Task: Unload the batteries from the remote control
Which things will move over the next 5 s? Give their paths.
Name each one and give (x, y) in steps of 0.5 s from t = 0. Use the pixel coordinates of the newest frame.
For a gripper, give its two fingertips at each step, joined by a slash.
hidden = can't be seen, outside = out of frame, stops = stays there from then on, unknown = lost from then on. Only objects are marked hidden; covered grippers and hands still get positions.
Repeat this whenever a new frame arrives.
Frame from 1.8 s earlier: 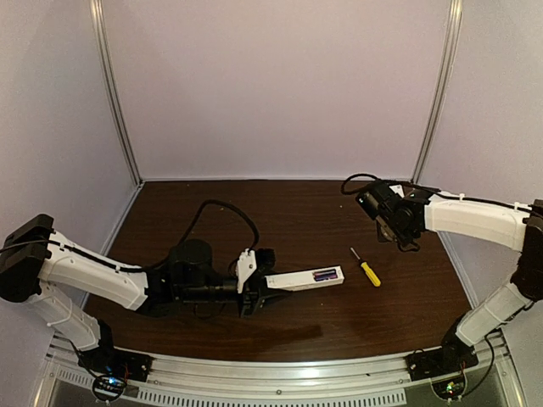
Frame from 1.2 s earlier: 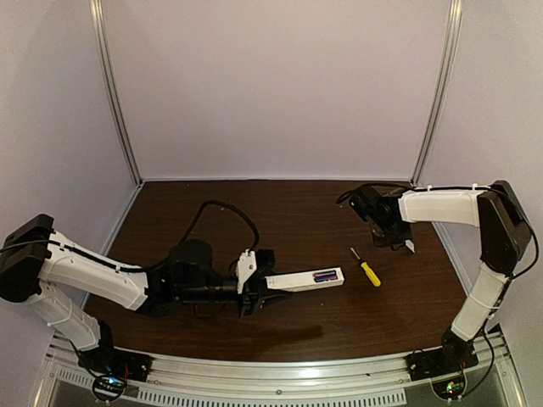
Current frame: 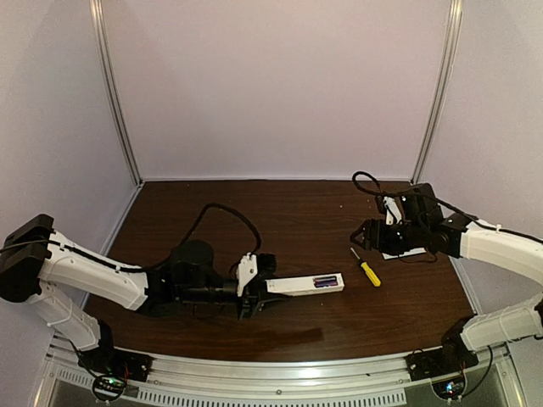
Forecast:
white remote control: (304, 285) (305, 291) (302, 297) (302, 301) (302, 304) (301, 306) stops
left gripper: (292, 297)/(289, 279) (294, 301)/(292, 285) (291, 305)/(290, 290) (291, 309)/(291, 295) (291, 311)/(291, 298) (288, 309)/(283, 290) (285, 305)/(275, 281) (271, 271)/(247, 247) (273, 271)/(250, 247) stops
right gripper: (350, 240)/(357, 228) (349, 243)/(358, 236) (355, 256)/(365, 248) (351, 262)/(362, 252) (348, 266)/(360, 254) (349, 268)/(360, 256) (350, 271)/(361, 258) (356, 283)/(361, 263) (357, 290)/(369, 271) (363, 285)/(374, 274) (367, 281)/(375, 276)

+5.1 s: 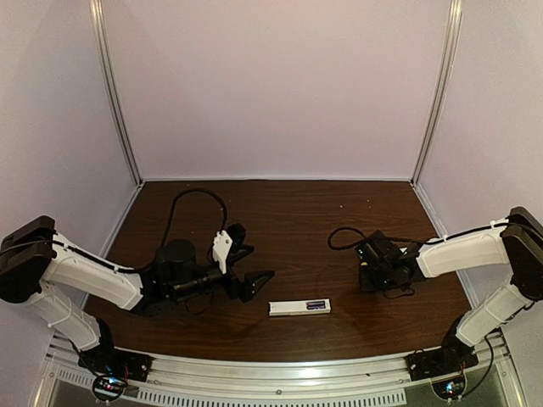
yellow-handled screwdriver: (367, 268) (367, 261) (358, 245) (331, 247) (318, 264) (305, 271) (297, 281) (291, 292) stops
left gripper: (275, 272)/(254, 248) (275, 272)/(255, 247) (277, 280)/(263, 253) (279, 287)/(269, 261) (279, 290)/(272, 267) (275, 283)/(270, 265) (272, 285)/(269, 270) (276, 288)/(274, 275) (280, 289)/(278, 281) stops
right gripper: (367, 281)/(375, 276) (367, 275)/(375, 271) (359, 260)/(366, 257) (336, 265)/(343, 259) (329, 283)/(336, 274) (316, 285)/(321, 277) (308, 291)/(312, 283) (302, 301)/(306, 292) (301, 298)/(305, 290) (301, 298)/(305, 290) (305, 306)/(317, 279)

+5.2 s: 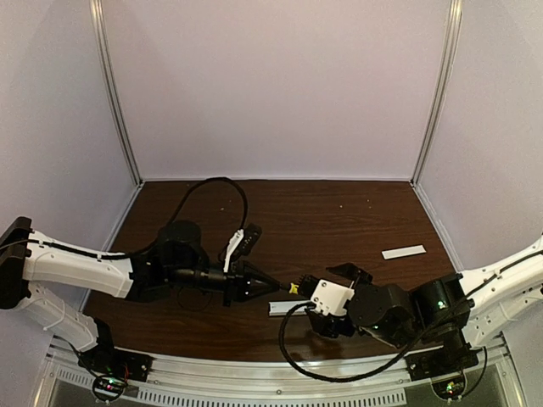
yellow-handled screwdriver: (294, 288) (293, 285) (292, 286) (278, 271) (271, 270) (271, 273) stops
left gripper: (281, 287)/(280, 284) (279, 285)/(278, 281) (278, 285)/(277, 282) (264, 272)/(264, 269) (256, 273)/(256, 269) (256, 275)/(256, 271) (255, 276)/(255, 272) (255, 276)/(255, 272) (255, 276)/(255, 271) (255, 276)/(255, 271) (254, 276)/(253, 266)
right gripper: (307, 310)/(327, 269) (305, 287)/(337, 279) (311, 257)/(341, 244) (298, 270)/(319, 255) (288, 270)/(302, 256) (283, 281)/(294, 264) (280, 285)/(288, 268) (279, 283)/(286, 269) (278, 279)/(283, 269) stops

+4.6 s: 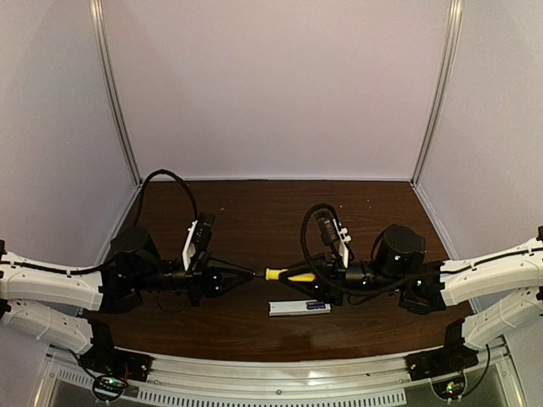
yellow-handled screwdriver: (271, 274) (275, 273) (299, 253) (319, 250) (333, 258) (336, 263) (335, 268) (334, 271) stops
left gripper: (255, 276)/(255, 271) (253, 276)/(251, 263) (252, 272)/(243, 252) (254, 272)/(236, 252) (269, 302)/(256, 275) (276, 318)/(270, 288) (280, 319)/(275, 290) (284, 319)/(281, 292) (287, 318)/(285, 294) (290, 316)/(289, 297) (293, 315)/(293, 300)
right gripper: (278, 277)/(282, 270) (281, 275)/(285, 269) (302, 256)/(306, 251) (321, 254)/(325, 249) (336, 261)/(339, 256) (339, 266)/(342, 261) (337, 271)/(341, 266) (336, 275)/(340, 270) stops

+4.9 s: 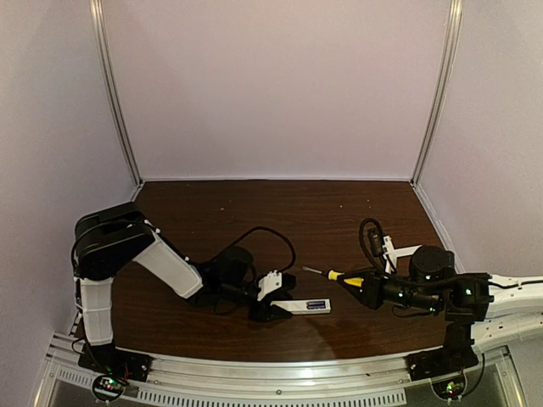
white remote control: (300, 308) (300, 308) (295, 306) (292, 306) (292, 302) (273, 271) (285, 284) (286, 289) (286, 292) stops
yellow-handled screwdriver: (334, 276) (336, 276) (338, 274) (339, 273) (339, 274) (339, 276) (338, 279) (337, 286) (333, 289) (329, 291) (328, 291)
left gripper: (293, 315)/(293, 299) (293, 315)/(293, 301) (289, 313)/(287, 299) (286, 314)/(285, 299) (286, 311)/(283, 296) (271, 280)/(264, 268) (281, 293)/(276, 278) (282, 297)/(277, 283) (281, 301)/(277, 286) stops
right gripper: (337, 279)/(341, 274) (338, 279)/(342, 274) (340, 277)/(344, 272) (341, 276)/(345, 271) (341, 278)/(345, 273) (342, 279)/(346, 274) (340, 282)/(345, 277) (338, 289)/(343, 284) (334, 292)/(339, 287) (330, 293)/(335, 288) (329, 294)/(334, 288)

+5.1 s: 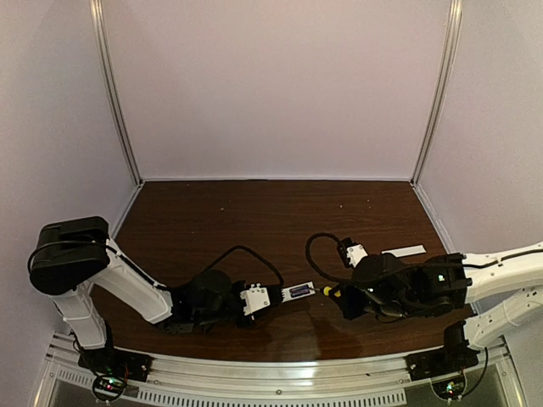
yellow-handled screwdriver: (327, 291) (327, 294) (326, 295) (324, 297) stops
right gripper: (328, 294)/(333, 289) (327, 296)/(332, 291) (326, 298)/(331, 293) (324, 300)/(329, 295) stops

